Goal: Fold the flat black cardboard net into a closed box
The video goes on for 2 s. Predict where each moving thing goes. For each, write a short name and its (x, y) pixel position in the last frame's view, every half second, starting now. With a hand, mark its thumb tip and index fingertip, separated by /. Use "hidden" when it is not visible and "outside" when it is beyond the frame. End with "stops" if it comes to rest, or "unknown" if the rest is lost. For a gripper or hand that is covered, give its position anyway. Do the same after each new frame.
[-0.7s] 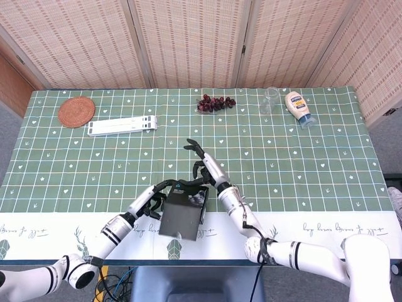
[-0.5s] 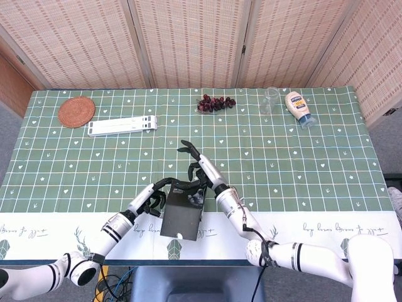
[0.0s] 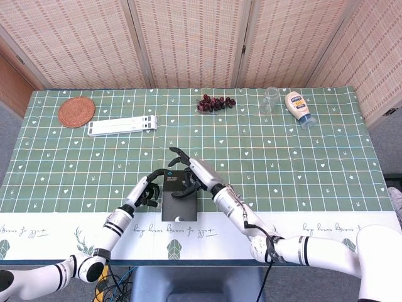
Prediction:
black cardboard box: (180, 196) (172, 188) (173, 187) (173, 182) (171, 182)
left robot hand: (168, 207)/(170, 171) (163, 204)/(156, 162) (154, 201)/(144, 162) (131, 193)/(117, 152) (127, 189)/(112, 148)
right robot hand: (172, 194)/(170, 148) (175, 200)/(163, 161) (182, 199)/(172, 165) (188, 195)/(176, 170) (187, 195)/(177, 169)

